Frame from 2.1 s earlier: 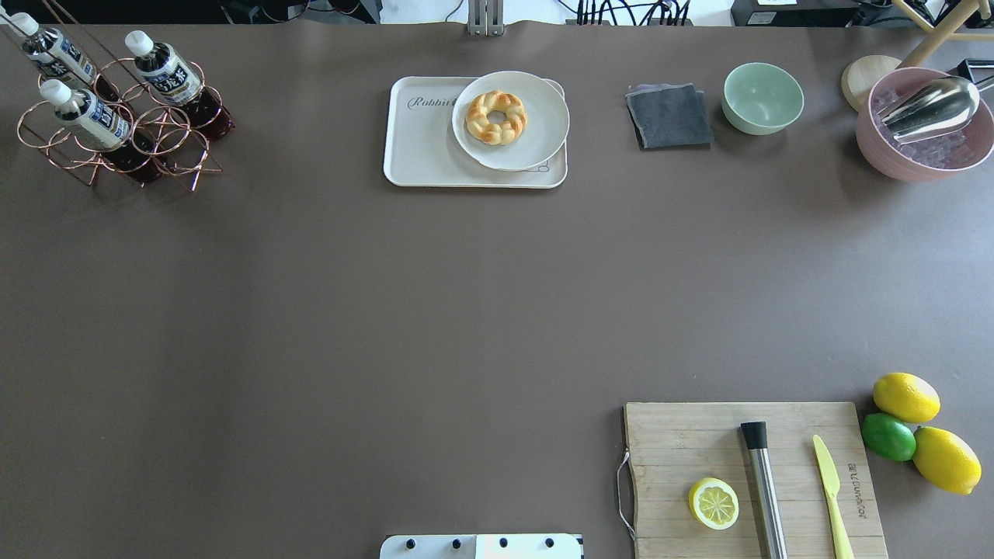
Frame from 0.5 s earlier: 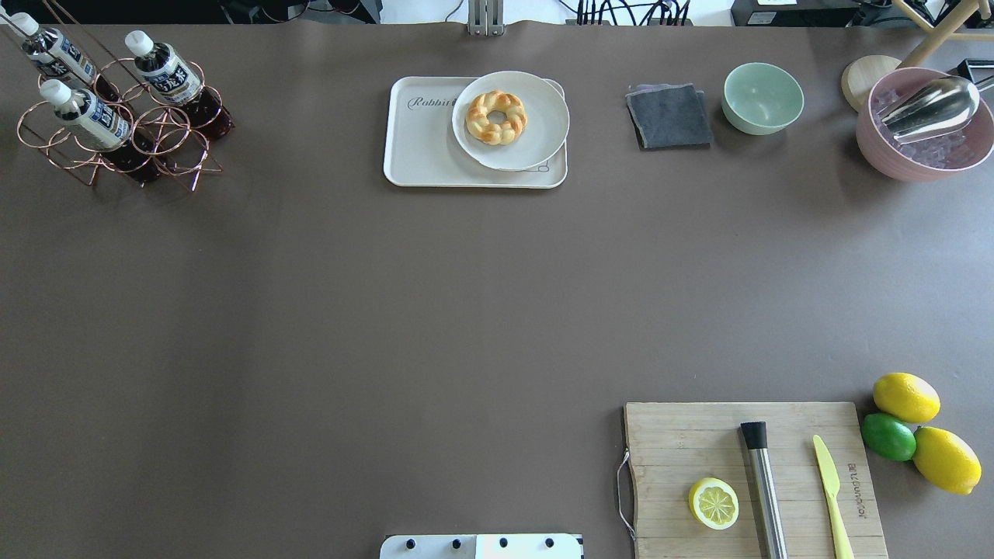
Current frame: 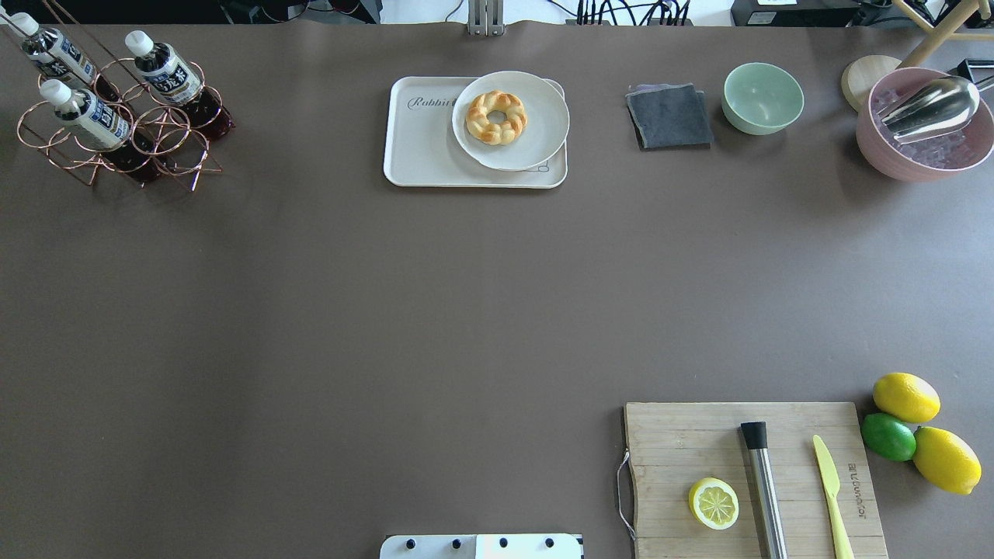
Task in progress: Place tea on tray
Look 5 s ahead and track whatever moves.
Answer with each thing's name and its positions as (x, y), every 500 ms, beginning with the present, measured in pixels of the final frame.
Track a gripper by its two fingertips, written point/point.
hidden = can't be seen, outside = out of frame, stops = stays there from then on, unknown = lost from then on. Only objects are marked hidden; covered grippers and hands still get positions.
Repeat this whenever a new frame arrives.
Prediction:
robot's left gripper: outside outside outside outside outside outside/(51, 106) (29, 80)/(88, 89) (41, 79)/(90, 87) (37, 84)/(85, 92) (44, 86)/(79, 92) (52, 85)/(73, 89)

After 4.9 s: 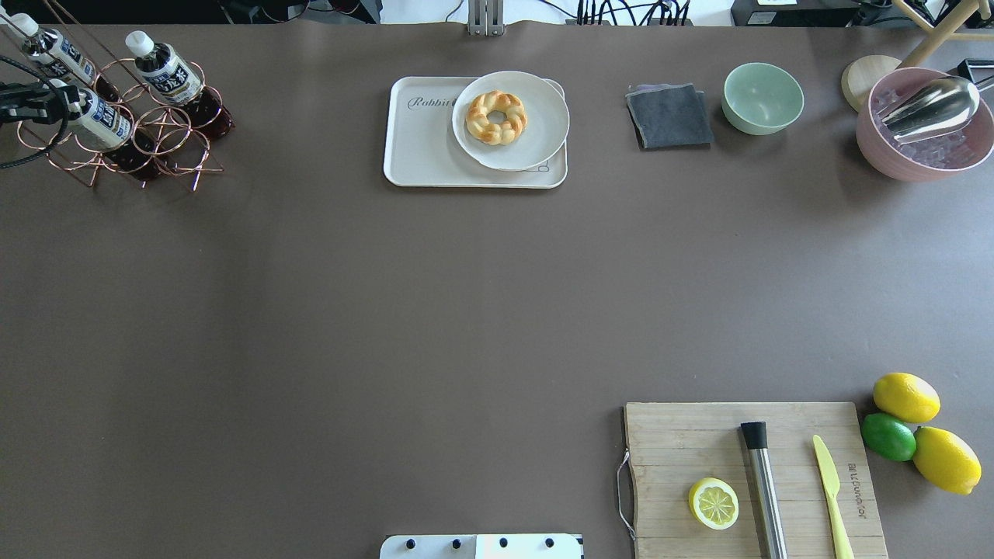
tea bottle with white cap: (102, 130) (79, 107) (55, 83) (45, 61) (161, 93) (323, 159) (444, 244) (463, 273) stops
tea bottle with white cap: (71, 68) hidden hidden (67, 92) stops
robot's left gripper: (52, 87)/(73, 90) (39, 72)/(60, 75) outside outside outside (305, 98)/(328, 108) (435, 206)/(457, 218) (453, 235)/(474, 248) (459, 243)/(480, 255) (451, 239)/(488, 261) (426, 203)/(487, 240)

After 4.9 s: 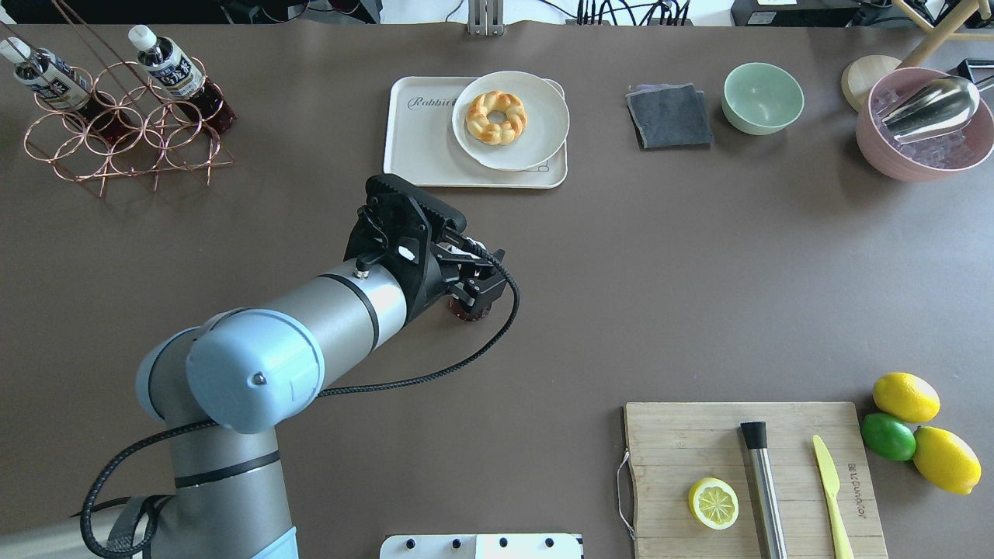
robot's left gripper: (435, 217)/(497, 254) (285, 133)/(340, 160) outside/(42, 154) outside outside outside stops
robot's right gripper: outside outside outside (975, 159)/outside (712, 159)/(747, 125) (557, 221)/(599, 179) (462, 283)/(510, 235) (439, 291)/(489, 243) (445, 276)/(494, 232) (435, 272)/(482, 232) (435, 270)/(476, 235)

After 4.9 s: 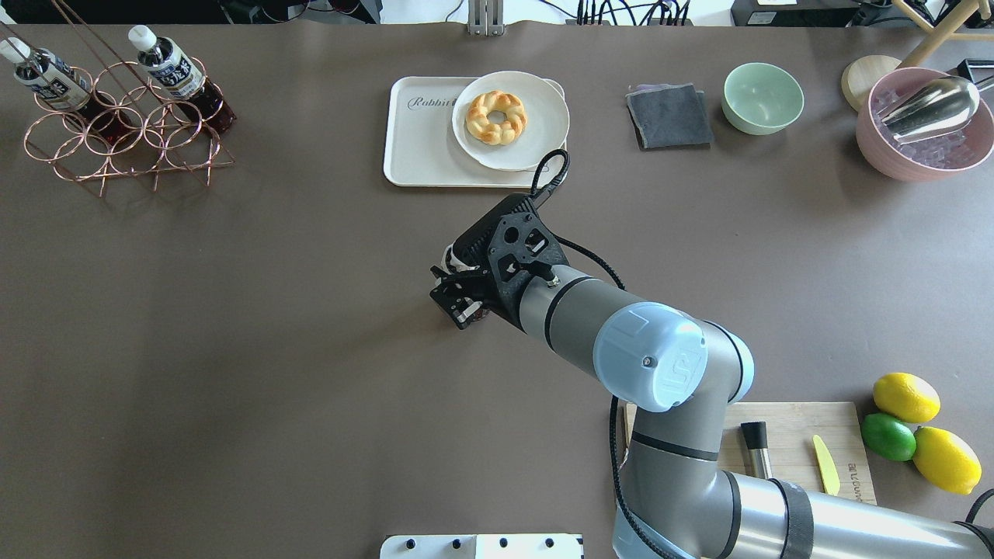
tea bottle with white cap: (467, 279) (460, 269) (449, 248) (418, 171) (395, 106) (402, 85) (411, 87) (413, 93) stops
robot's right gripper: (434, 271)/(478, 234) (436, 260)/(466, 235) (426, 223)/(446, 208) (399, 124)/(423, 113) (362, 38)/(387, 32) (376, 24)/(398, 19) (388, 35)/(409, 31) (386, 44)/(408, 40) (384, 46)/(407, 41) (358, 32)/(413, 20) (366, 6)/outside

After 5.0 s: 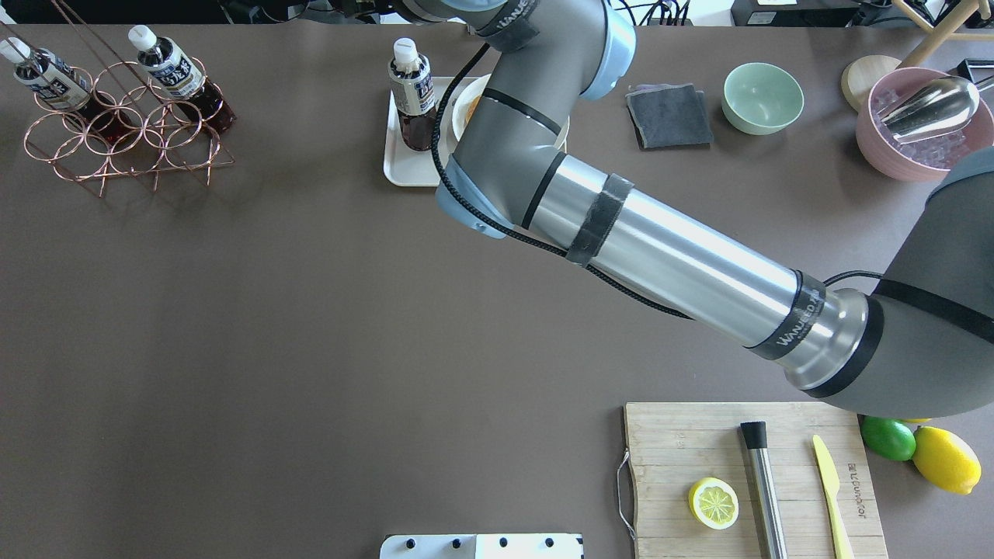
robot's right gripper: (369, 6)/outside (565, 50)/(633, 45) (778, 136)/(851, 136) (985, 227)/outside outside outside outside outside outside outside outside

